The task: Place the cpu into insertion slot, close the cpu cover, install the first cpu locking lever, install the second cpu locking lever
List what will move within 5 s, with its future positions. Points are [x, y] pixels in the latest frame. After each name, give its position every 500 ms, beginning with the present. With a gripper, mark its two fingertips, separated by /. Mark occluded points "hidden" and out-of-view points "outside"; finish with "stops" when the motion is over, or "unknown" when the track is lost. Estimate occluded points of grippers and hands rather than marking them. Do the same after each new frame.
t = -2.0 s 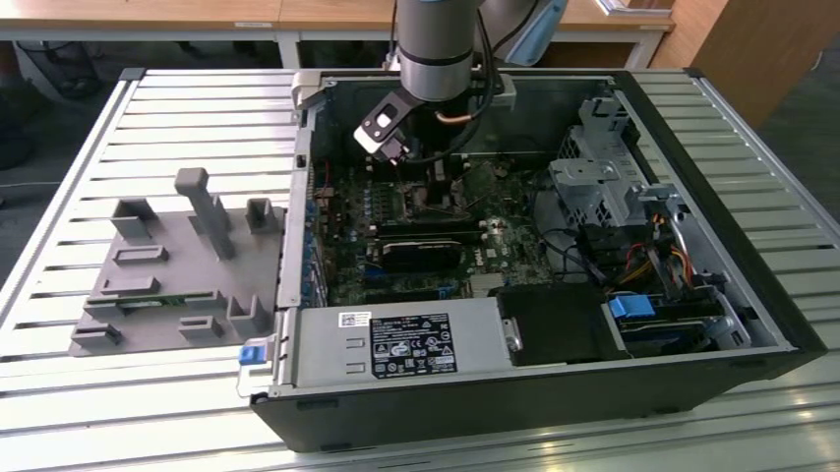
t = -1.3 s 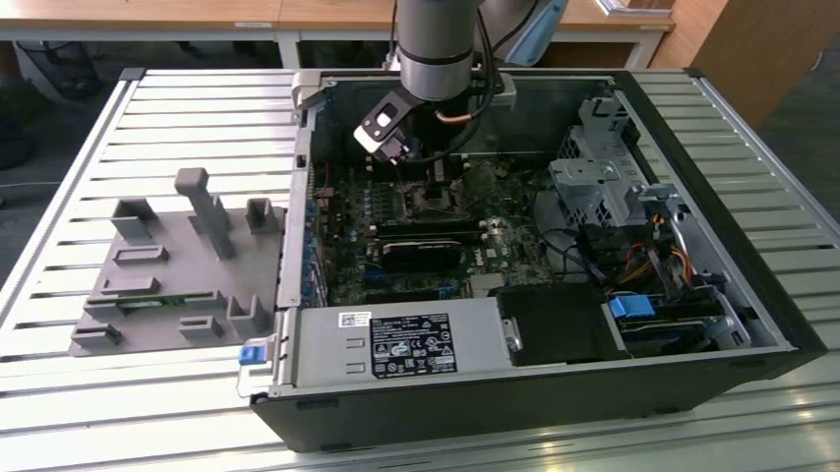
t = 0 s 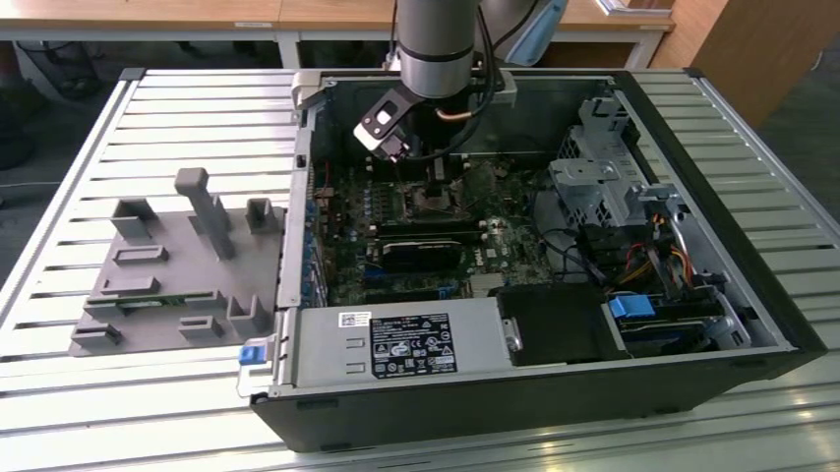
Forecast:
gripper: [434, 199]/[434, 195] [434, 198]/[434, 194] [434, 197]/[434, 193] [434, 196]/[434, 192] [434, 195]/[434, 191] [435, 193]/[434, 190] [435, 189]/[435, 185] [436, 182]/[435, 178] [437, 171]/[437, 168] stops

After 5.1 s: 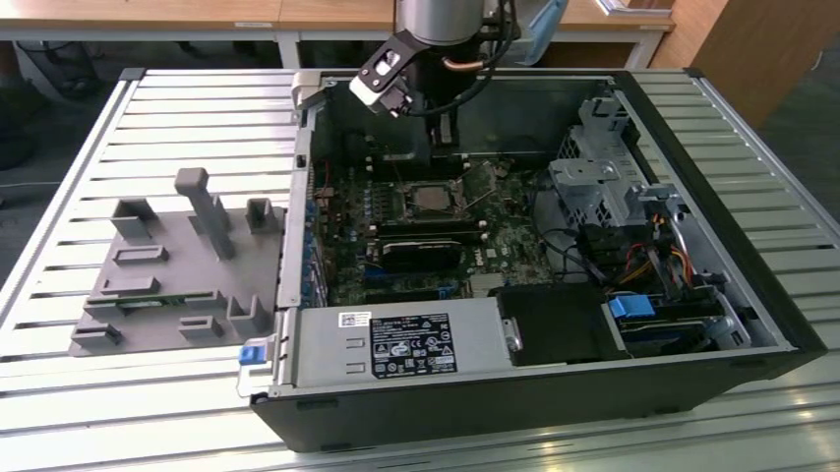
gripper: [439, 170]/[439, 166] [448, 169]/[447, 165] [455, 169]/[454, 165] [462, 170]/[461, 166] [469, 170]/[468, 166] [476, 170]/[475, 166] [482, 170]/[481, 166] [486, 170]/[485, 166] [489, 170]/[488, 166] stops

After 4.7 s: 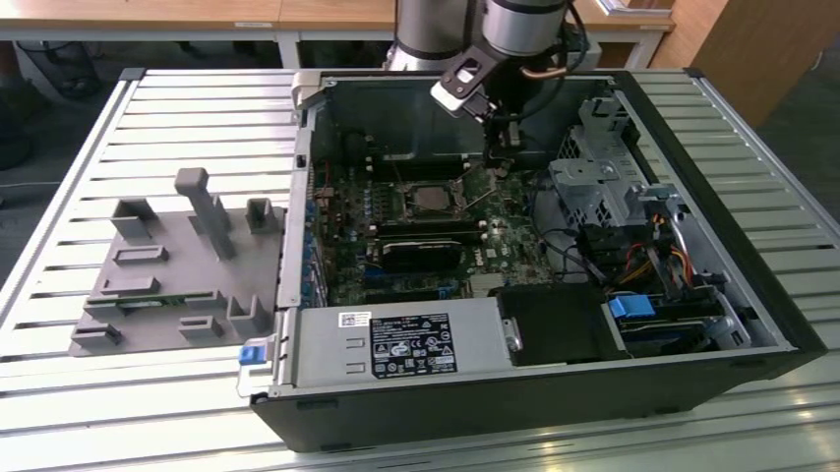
gripper: [492, 170]/[491, 167] [495, 171]/[494, 168] [497, 172]/[496, 168] [499, 172]/[498, 168] [501, 172]/[500, 168] [504, 172]/[503, 168] [507, 172]/[506, 168] [509, 173]/[507, 170] stops

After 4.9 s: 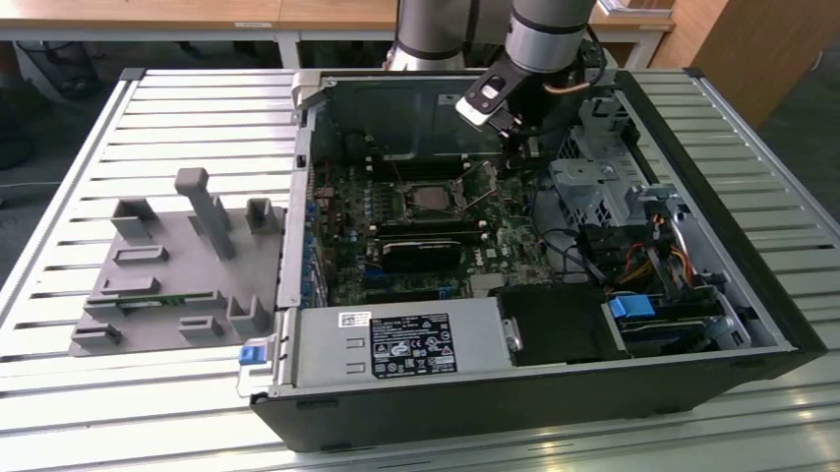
gripper: [508, 179]/[507, 176] [505, 180]/[504, 176] [500, 180]/[499, 176] [498, 180]/[497, 177] [497, 180]/[496, 177] [496, 180]/[495, 177] [492, 180]/[491, 177] [489, 181]/[488, 177] stops

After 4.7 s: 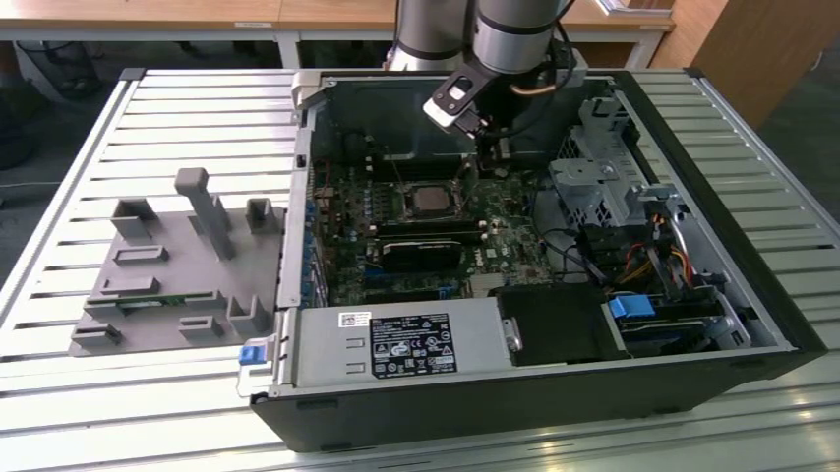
metal CPU socket cover: [467, 174] [466, 174] [465, 174] [464, 174] [461, 174] [459, 173] [450, 179] [432, 195] stops
gripper: [484, 181]/[483, 177] [481, 181]/[480, 177] [478, 181]/[477, 178] [477, 182]/[476, 178] [475, 182]/[474, 178] [471, 182]/[470, 178] [468, 183]/[467, 179] [466, 185]/[465, 181] [459, 187]/[458, 184] [450, 188]/[449, 184] [446, 189]/[445, 185]

